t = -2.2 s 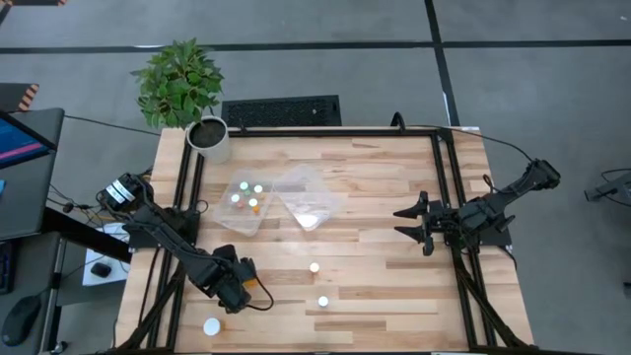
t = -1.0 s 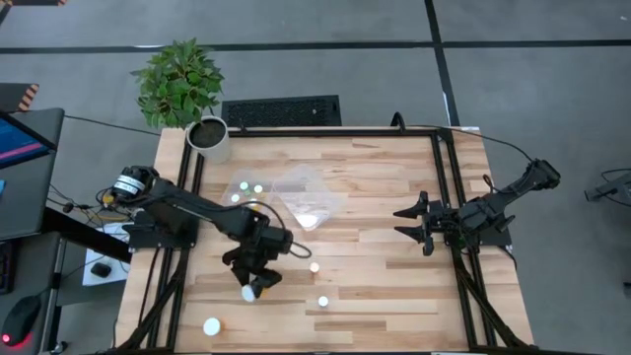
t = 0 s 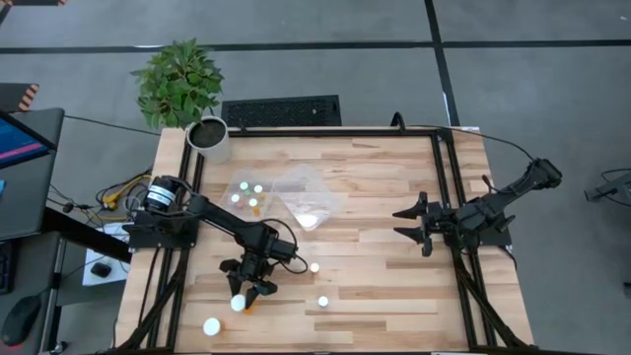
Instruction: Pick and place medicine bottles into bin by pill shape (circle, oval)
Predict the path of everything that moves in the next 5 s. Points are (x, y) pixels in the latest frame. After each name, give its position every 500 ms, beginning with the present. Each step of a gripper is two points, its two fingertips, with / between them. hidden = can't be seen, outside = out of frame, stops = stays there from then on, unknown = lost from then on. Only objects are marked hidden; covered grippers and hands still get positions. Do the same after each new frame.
large orange pill bottle: (242, 305) (244, 305) (244, 305) (244, 305) hidden (244, 305) hidden hidden hidden hidden (298, 180)
left gripper: (235, 297)/(247, 308) (235, 299)/(247, 308) (239, 286)/(259, 293) (235, 288)/(259, 285) (227, 306)/(249, 290) (229, 311)/(250, 296) (232, 311)/(249, 298) (235, 310)/(249, 299) (244, 291)/(258, 283) (261, 248)/(276, 243) (283, 193)/(299, 188)

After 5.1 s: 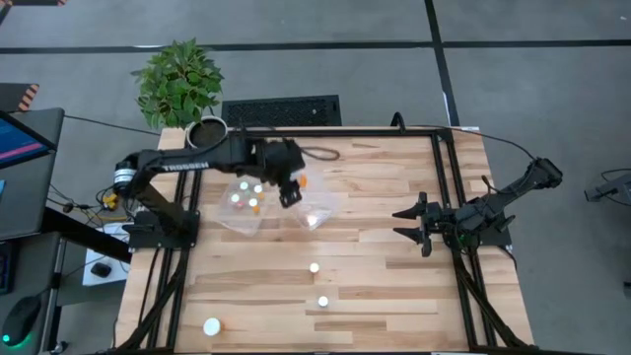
left gripper: (288, 181)/(304, 177) (298, 181)/(314, 178) (294, 184)/(313, 181) (289, 186)/(311, 183) (287, 194)/(310, 191) (291, 220)/(315, 221) (295, 247)/(319, 251) (297, 254)/(322, 259) (302, 264)/(325, 271) (305, 265)/(322, 271) (309, 266)/(319, 270)

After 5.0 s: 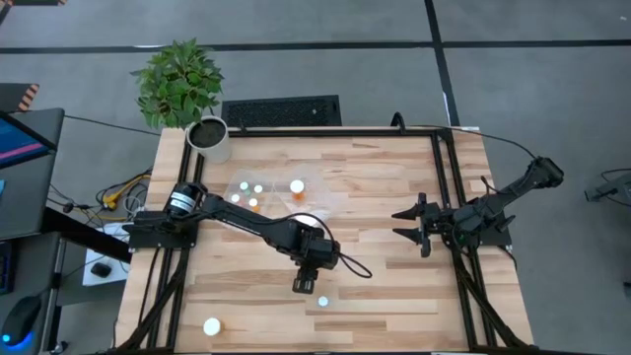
left gripper: (309, 266)/(319, 270) (310, 253)/(321, 256) (309, 227)/(320, 228) (306, 190)/(317, 190) (305, 179)/(316, 178) (305, 183)/(316, 182) (304, 187)/(317, 185) (303, 188)/(319, 187) (302, 189)/(321, 189) (305, 237)/(324, 241) (309, 287)/(328, 294)

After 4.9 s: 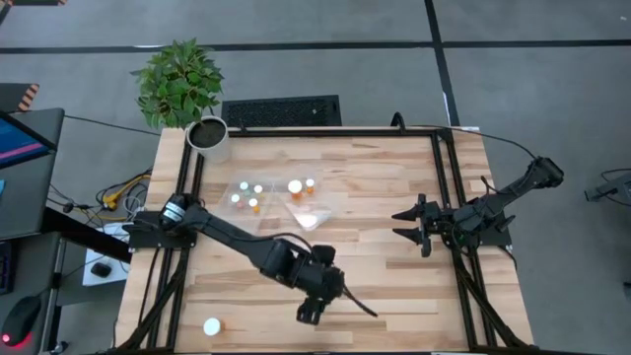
left gripper: (308, 284)/(326, 292) (313, 295)/(331, 301) (313, 298)/(331, 303) (316, 298)/(330, 302) (316, 290)/(329, 293) (317, 282)/(329, 284) (316, 260)/(327, 262) (313, 205)/(324, 204) (314, 191)/(324, 189) (311, 195)/(322, 194) (309, 197)/(322, 195)

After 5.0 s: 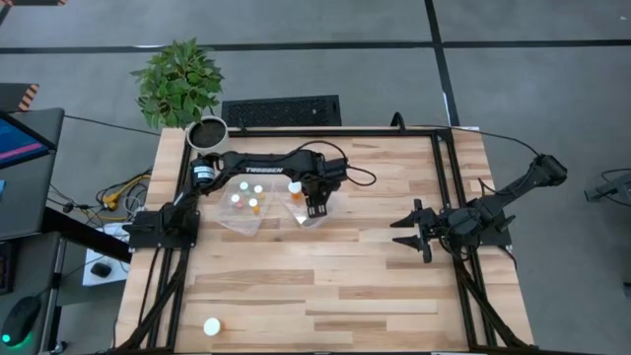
left gripper: (310, 197)/(321, 195) (306, 197)/(324, 194) (304, 190)/(324, 187) (282, 243)/(302, 234) (249, 311)/(269, 297) (201, 340)/(222, 322) (201, 336)/(222, 317) (204, 335)/(221, 318) (206, 333)/(220, 319) (210, 330)/(222, 318) (217, 325)/(230, 313)

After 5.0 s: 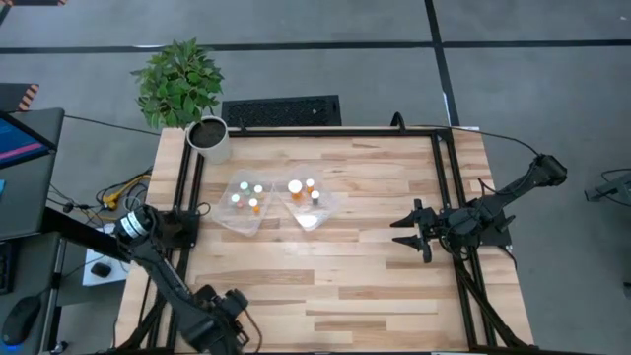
left gripper: (218, 324)/(231, 313) (255, 292)/(269, 282) (277, 253)/(292, 246) (295, 212)/(312, 208) (293, 201)/(310, 197) (295, 203)/(312, 199) stops

